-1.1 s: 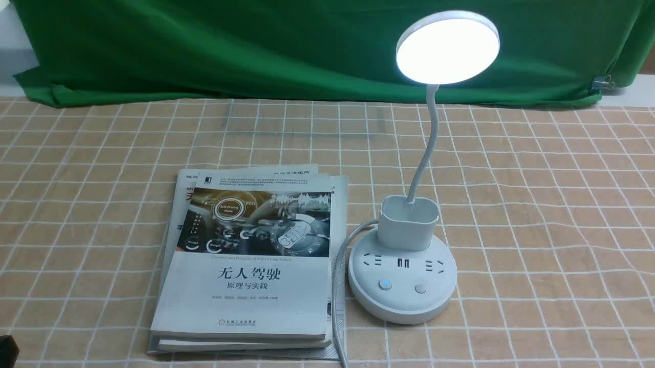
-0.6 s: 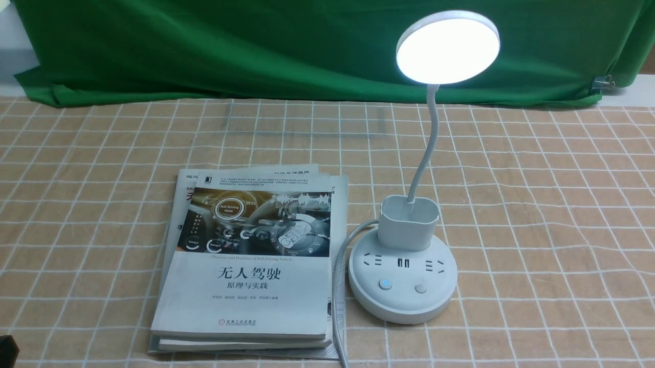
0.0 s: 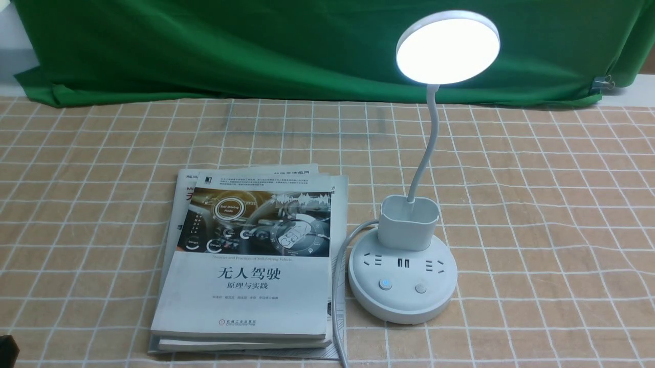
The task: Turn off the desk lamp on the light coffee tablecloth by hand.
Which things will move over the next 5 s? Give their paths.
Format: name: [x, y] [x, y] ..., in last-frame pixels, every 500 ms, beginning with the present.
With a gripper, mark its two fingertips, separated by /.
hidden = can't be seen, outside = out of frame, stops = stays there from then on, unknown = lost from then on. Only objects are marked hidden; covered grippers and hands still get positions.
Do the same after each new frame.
robot's right gripper: outside outside outside [584, 298]/[588, 297] [437, 314]/[440, 313] [424, 287]/[427, 286] [425, 282]/[428, 281] [421, 295]/[424, 294] [419, 283]/[421, 282] [420, 272]/[423, 271] [418, 282]/[421, 281]

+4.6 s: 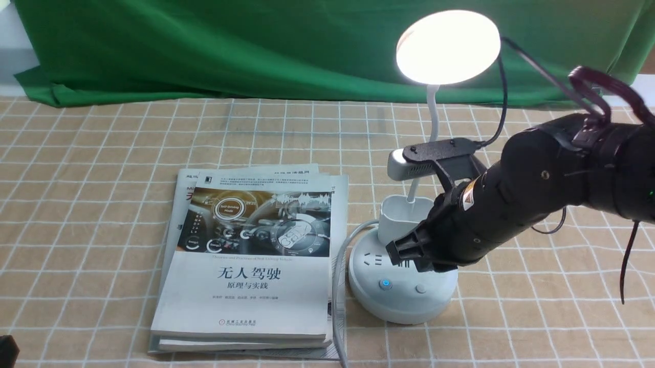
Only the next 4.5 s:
robot's right gripper: [421, 262]/[424, 261] [415, 279]/[418, 278] [420, 250]/[423, 250] [503, 299]/[507, 297] [575, 305]/[578, 303] outside outside outside stops

